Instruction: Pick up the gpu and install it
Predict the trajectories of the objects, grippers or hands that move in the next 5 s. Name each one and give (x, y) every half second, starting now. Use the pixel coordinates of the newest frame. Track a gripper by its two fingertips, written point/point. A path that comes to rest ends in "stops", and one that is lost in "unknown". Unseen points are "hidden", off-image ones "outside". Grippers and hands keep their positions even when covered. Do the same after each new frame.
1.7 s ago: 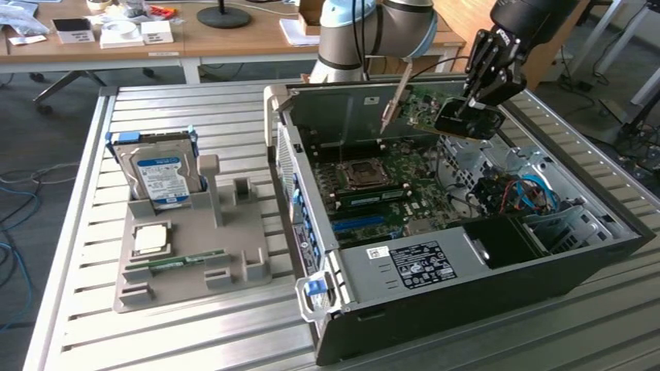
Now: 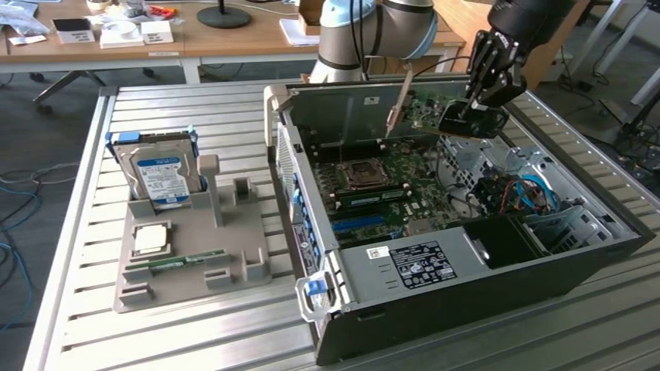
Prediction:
graphics card with black heatsink: (451, 113) (450, 116) (449, 118) (448, 121) (447, 122) stops

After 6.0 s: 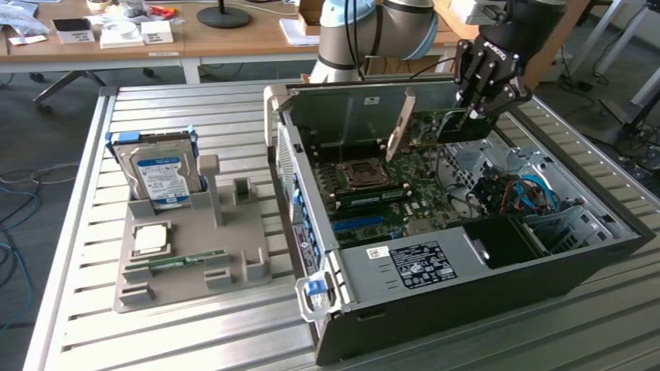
graphics card with black heatsink: (442, 127) (439, 131) (436, 134) (434, 137) (432, 139) (430, 141) (428, 143) (424, 146) (418, 149) (413, 152) (409, 156)
gripper: (461, 114)/(466, 122) (457, 116)/(463, 125) (454, 121)/(459, 129) (451, 125)/(457, 133) (451, 125)/(456, 133) (449, 128)/(454, 136) (445, 132)/(450, 140) (441, 133)/(446, 141) (435, 136)/(439, 144) (430, 139)/(435, 147) (427, 143)/(432, 152)

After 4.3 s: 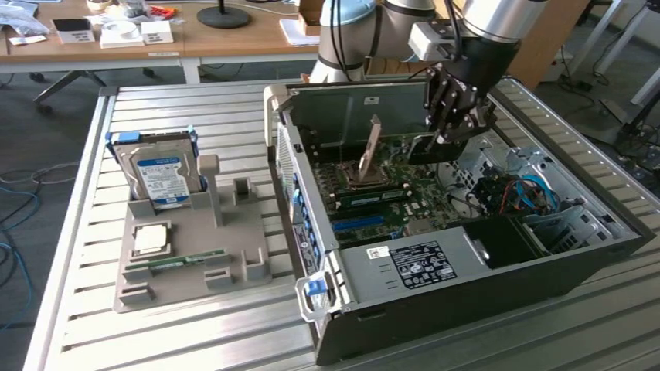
graphics card with black heatsink: (415, 150) (411, 154) (408, 157) (407, 159) (406, 161) (406, 163) (405, 166) (402, 169) (399, 172) (398, 174) (395, 178)
gripper: (431, 138)/(436, 146) (428, 142)/(433, 150) (425, 145)/(429, 153) (425, 145)/(429, 154) (424, 148)/(428, 156) (423, 150)/(428, 158) (424, 152)/(428, 160) (421, 155)/(426, 164) (419, 159)/(423, 167) (418, 162)/(422, 171) (414, 166)/(418, 175)

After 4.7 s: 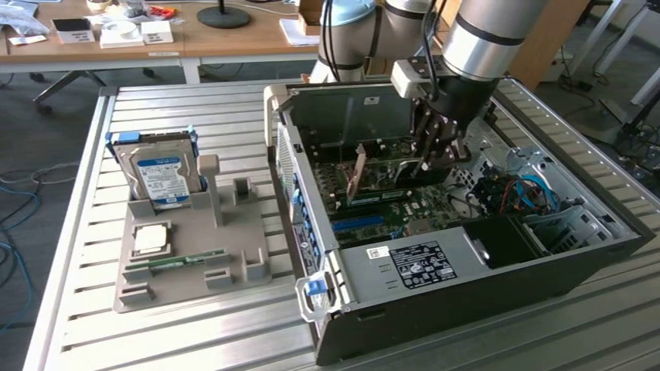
graphics card with black heatsink: (397, 175) (393, 179) (390, 182) (388, 183) (386, 184) (383, 186) (380, 187) (378, 189) stops
gripper: (416, 164)/(421, 172) (412, 168)/(416, 176) (410, 170)/(414, 178) (408, 171)/(412, 179) (406, 172)/(410, 181) (403, 174)/(407, 182) (399, 176)/(403, 184) (396, 177)/(400, 186) stops

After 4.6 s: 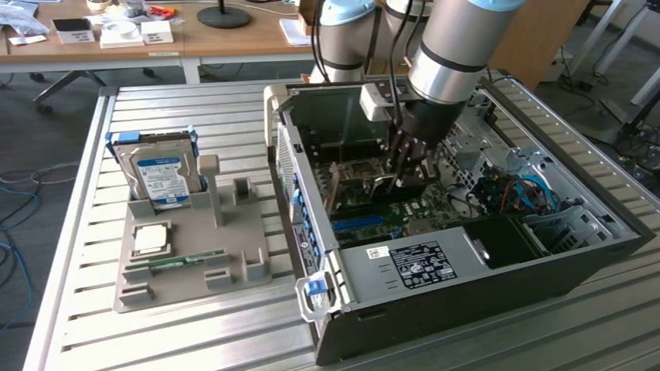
graphics card with black heatsink: (375, 192) (374, 193) (373, 194) (372, 195) (371, 196) (370, 197) (369, 198) stops
gripper: (393, 179)/(397, 188) (392, 181)/(395, 189) (390, 183)/(394, 191) (390, 184)/(393, 193) (388, 185)/(392, 194) (387, 186)/(391, 195) (385, 186)/(389, 195) (383, 188)/(387, 197) stops

